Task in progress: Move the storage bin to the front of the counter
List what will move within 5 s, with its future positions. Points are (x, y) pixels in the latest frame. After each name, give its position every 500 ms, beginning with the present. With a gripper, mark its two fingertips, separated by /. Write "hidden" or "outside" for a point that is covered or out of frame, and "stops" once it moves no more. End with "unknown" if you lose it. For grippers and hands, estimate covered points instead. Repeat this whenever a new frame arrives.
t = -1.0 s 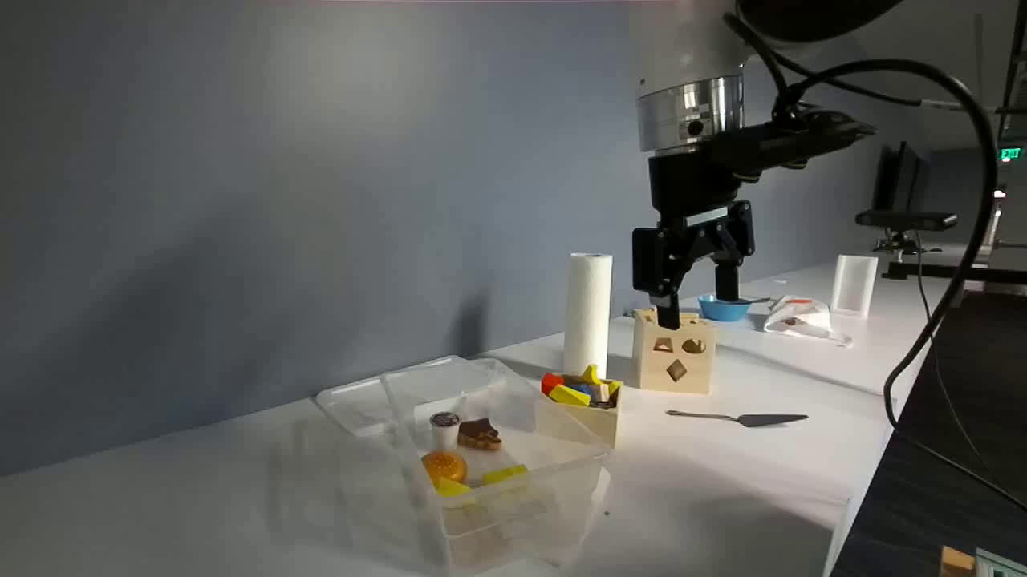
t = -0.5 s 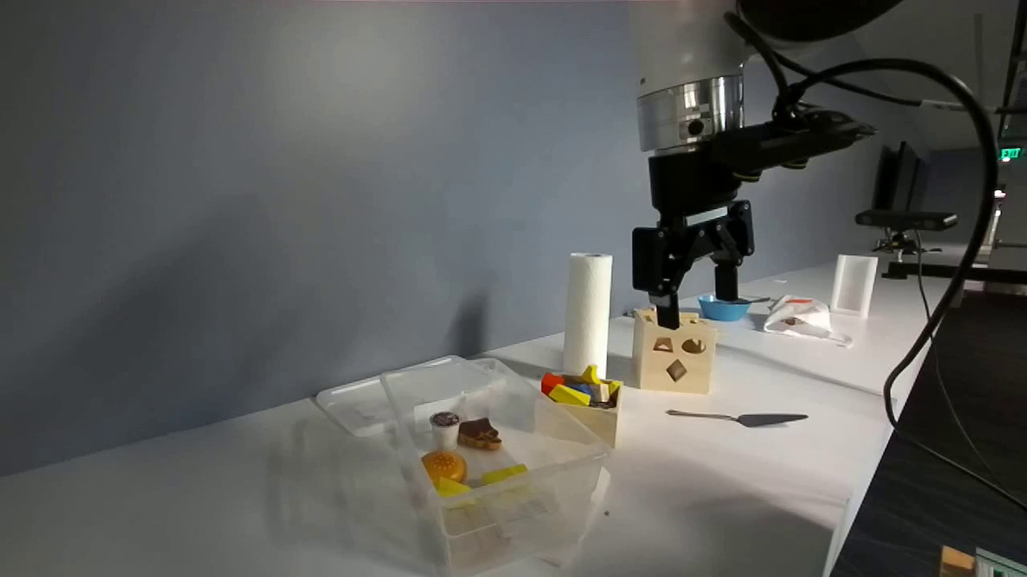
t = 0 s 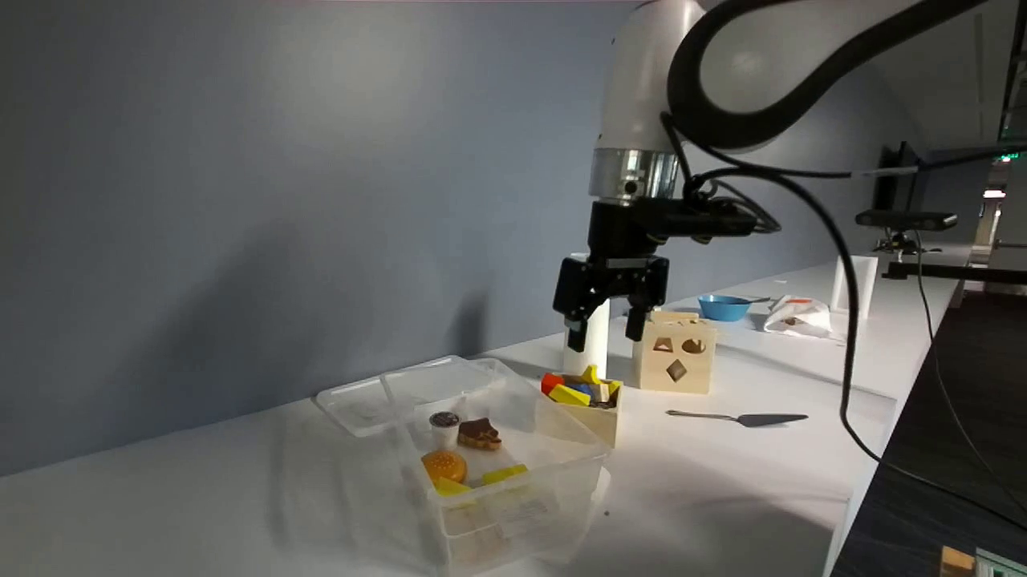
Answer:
clear plastic storage bin: (489, 465) (485, 464) (480, 464) (475, 463) (482, 450) (485, 396) (514, 350) (603, 343) (651, 347) (669, 372) (684, 403)
gripper: (631, 338)/(577, 349) (581, 392)/(532, 402) (551, 426)/(524, 432) (531, 417)/(527, 418) (545, 397)/(540, 398) (559, 326)/(554, 326) (593, 294)/(587, 293) (672, 289)/(667, 288) (742, 311)/(736, 310) (744, 327)/(738, 325) (770, 378)/(764, 376)

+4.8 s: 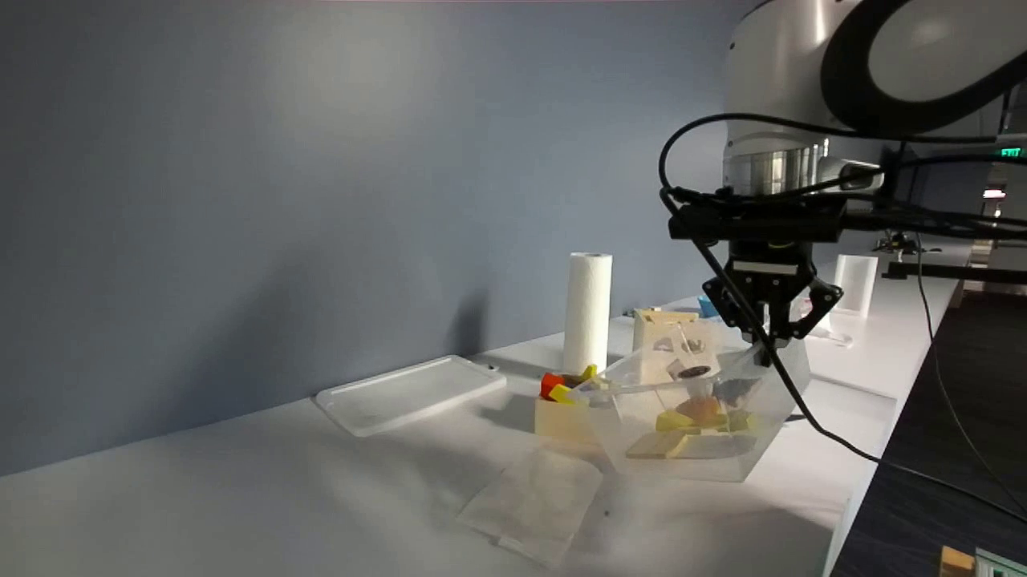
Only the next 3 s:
clear plastic storage bin: (690, 402) (675, 405) (669, 417) (664, 430) (658, 448) (663, 459) (667, 459)
gripper: (766, 361)/(760, 360) (751, 376)/(746, 374) (739, 377)/(733, 375) (733, 390)/(728, 388) (730, 411)/(724, 409) (744, 431)/(721, 424) (763, 409)/(701, 393)

